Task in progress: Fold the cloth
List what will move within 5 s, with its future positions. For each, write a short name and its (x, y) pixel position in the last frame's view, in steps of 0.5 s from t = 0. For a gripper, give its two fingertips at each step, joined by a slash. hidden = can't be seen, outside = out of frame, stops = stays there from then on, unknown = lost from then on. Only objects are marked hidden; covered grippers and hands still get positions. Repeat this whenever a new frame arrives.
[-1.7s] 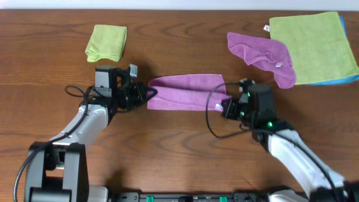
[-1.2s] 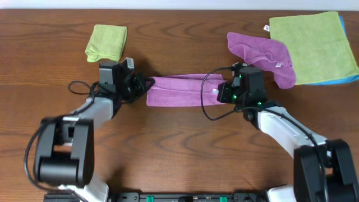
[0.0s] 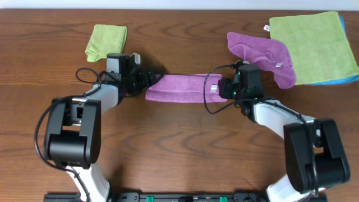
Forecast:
purple cloth: (186, 88) (185, 88) (185, 88) (184, 88) (183, 88) (180, 87) (177, 85) (173, 83) (169, 84) (166, 84) (164, 85)
robot's left gripper: (150, 82)/(163, 74) (144, 71)/(155, 64) (162, 80)/(162, 80) (159, 84)/(160, 84) (159, 85)/(160, 84) (159, 85)/(159, 85) (159, 85)/(159, 85) (159, 85)/(159, 85) (159, 85)/(159, 85) (153, 78)/(153, 77) (146, 81)/(146, 81)
robot's right gripper: (219, 82)/(230, 83) (222, 79)/(237, 82) (219, 81)/(236, 87) (215, 87)/(230, 93) (211, 80)/(221, 86) (212, 84)/(212, 84) (205, 75)/(205, 75) (189, 66)/(189, 66) (171, 69)/(171, 69) (165, 72)/(165, 72) (159, 75)/(159, 75)

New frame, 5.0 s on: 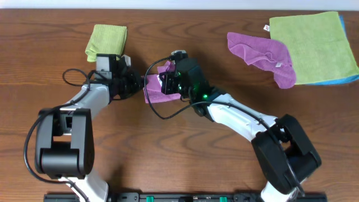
purple cloth: (164, 85) (163, 85) (162, 85) (163, 85) (163, 85) (164, 84) (165, 84) (165, 84) (166, 84) (170, 81) (159, 55)
robot's left gripper: (146, 81)/(146, 81) (134, 81)/(135, 81) (132, 83)/(133, 83) (133, 83)/(133, 83) (120, 92)/(137, 81) (127, 96)/(142, 82) (143, 103)/(157, 88) (144, 100)/(157, 84) (145, 99)/(158, 83) (160, 94)/(160, 93) (159, 58)/(160, 57)
robot's right gripper: (159, 75)/(159, 75) (152, 79)/(152, 79) (147, 80)/(154, 79) (133, 86)/(154, 81) (162, 67)/(186, 65) (208, 84)/(236, 80) (231, 130)/(257, 128) (231, 139)/(255, 139) stops

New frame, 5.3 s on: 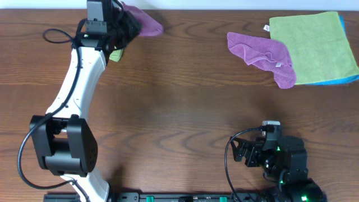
purple cloth: (140, 22) (124, 16) (107, 10) (106, 20) (105, 31) (104, 34) (104, 35) (104, 35) (104, 35) stops
robot's left gripper: (139, 24)/(140, 24) (122, 13)/(122, 13) (109, 7)/(109, 6) (107, 17)/(107, 17) (108, 35)/(109, 35) (101, 48)/(113, 41) (89, 41)/(111, 29) (103, 24)/(103, 23) (100, 34)/(101, 33) (93, 38)/(94, 38) (93, 42)/(94, 42)

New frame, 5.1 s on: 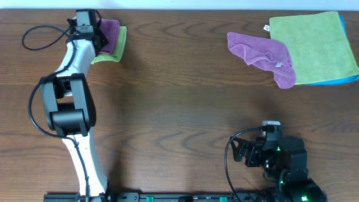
robot's left gripper: (93, 42)/(93, 42) (81, 39)/(95, 33) (72, 40)/(97, 30) (89, 56)/(114, 47) (77, 70)/(106, 63) (81, 94)/(109, 88) (85, 122)/(112, 117) (90, 132)/(117, 131) (87, 129)/(116, 129) stops

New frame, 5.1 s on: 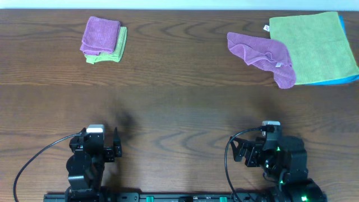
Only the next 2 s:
robot's right gripper: (231, 139)/(255, 139) (243, 137)/(270, 135) (248, 141)/(276, 139) stops

